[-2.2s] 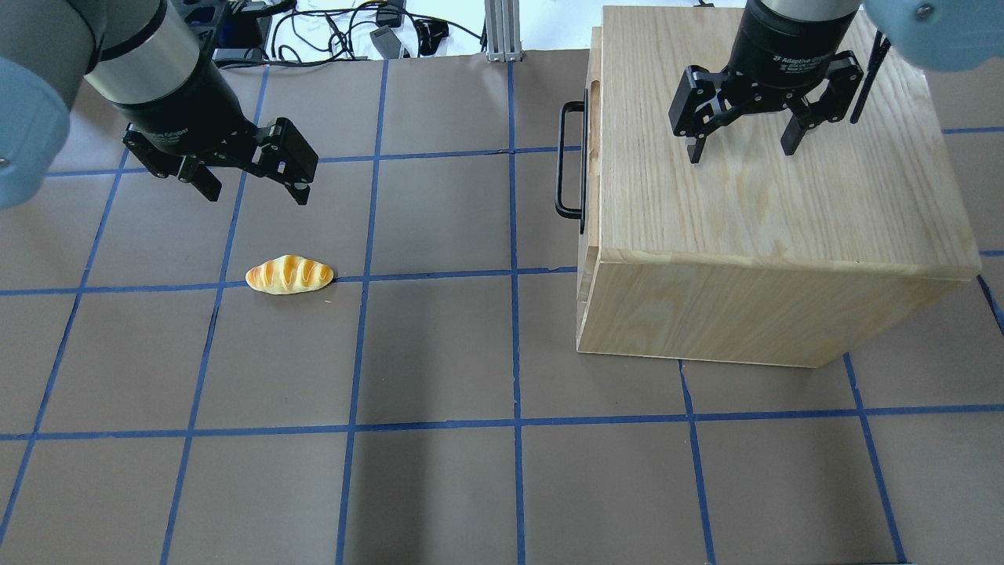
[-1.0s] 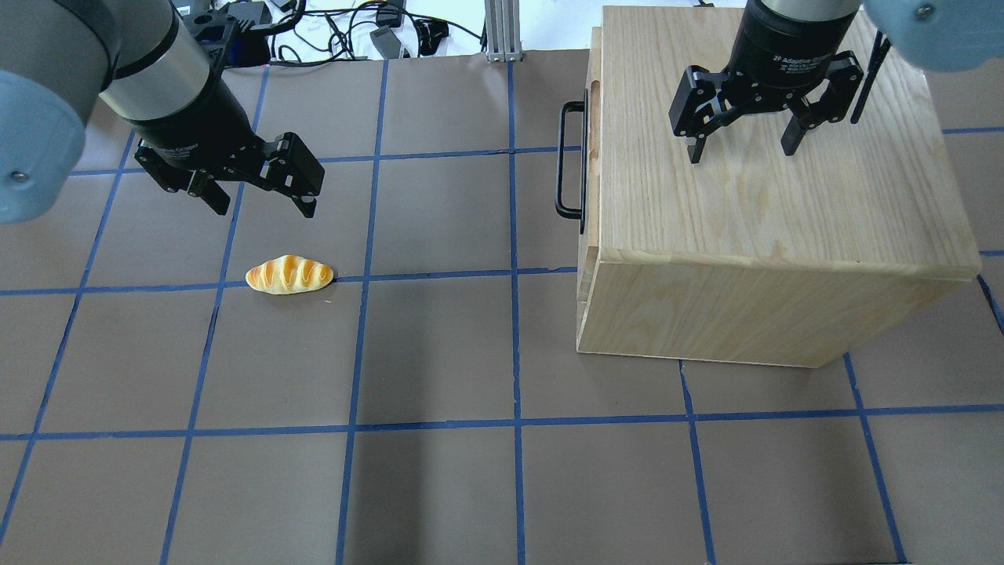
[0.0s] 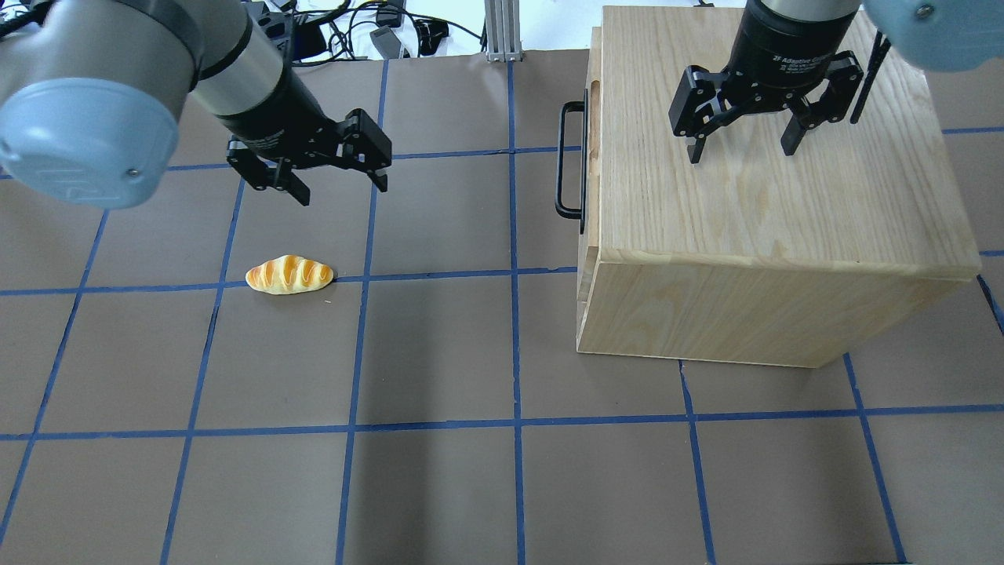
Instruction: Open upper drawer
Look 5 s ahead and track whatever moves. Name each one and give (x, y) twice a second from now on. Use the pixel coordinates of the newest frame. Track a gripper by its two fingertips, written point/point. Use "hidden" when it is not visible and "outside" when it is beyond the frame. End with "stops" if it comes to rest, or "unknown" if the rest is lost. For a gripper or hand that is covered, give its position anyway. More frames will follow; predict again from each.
wooden upper drawer with black handle: (715, 169) (715, 169) (715, 169) (715, 169) (715, 169) (713, 169) (710, 169) (707, 169) (699, 169) (682, 169) (657, 168)
robot's left gripper: (321, 199)/(391, 186) (434, 188)/(497, 163) (490, 187)/(550, 157) (510, 190)/(571, 161) (511, 190)/(571, 163) (507, 191)/(568, 167) (508, 194)/(569, 173) (497, 194)/(559, 178) (489, 190)/(551, 177) (475, 187)/(537, 176) (451, 184)/(512, 175)

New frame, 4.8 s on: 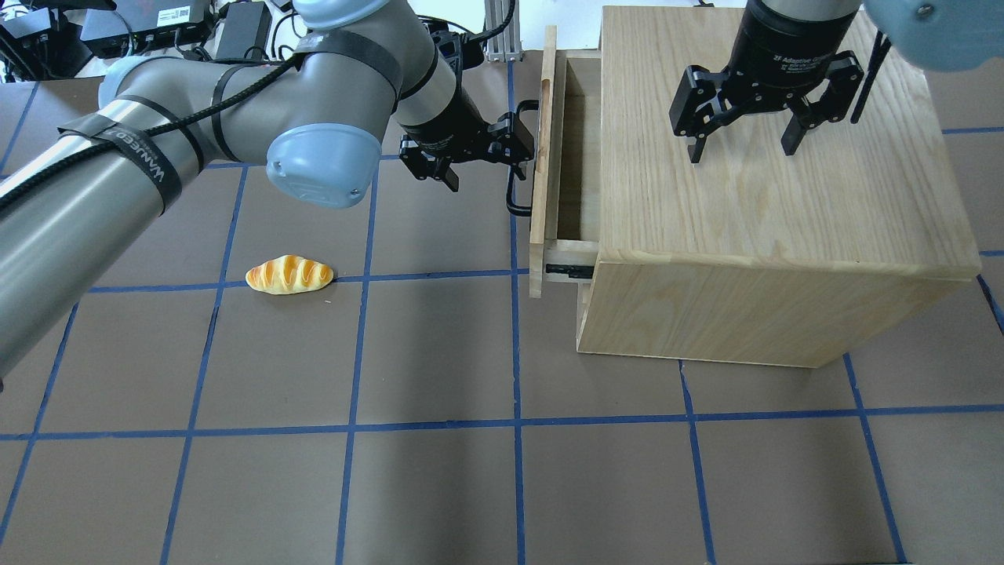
wooden upper drawer with black handle: (670, 168) (641, 168) (607, 166) (595, 166) (585, 167) (581, 167) stops
robot's left gripper: (460, 185)/(521, 175) (436, 183)/(497, 175) (407, 187)/(466, 179) (391, 184)/(451, 175) (382, 189)/(442, 182) (372, 189)/(433, 182) (369, 192)/(431, 184) (359, 186)/(424, 178) (275, 182)/(351, 182) (195, 188)/(280, 189) (189, 185)/(274, 186)

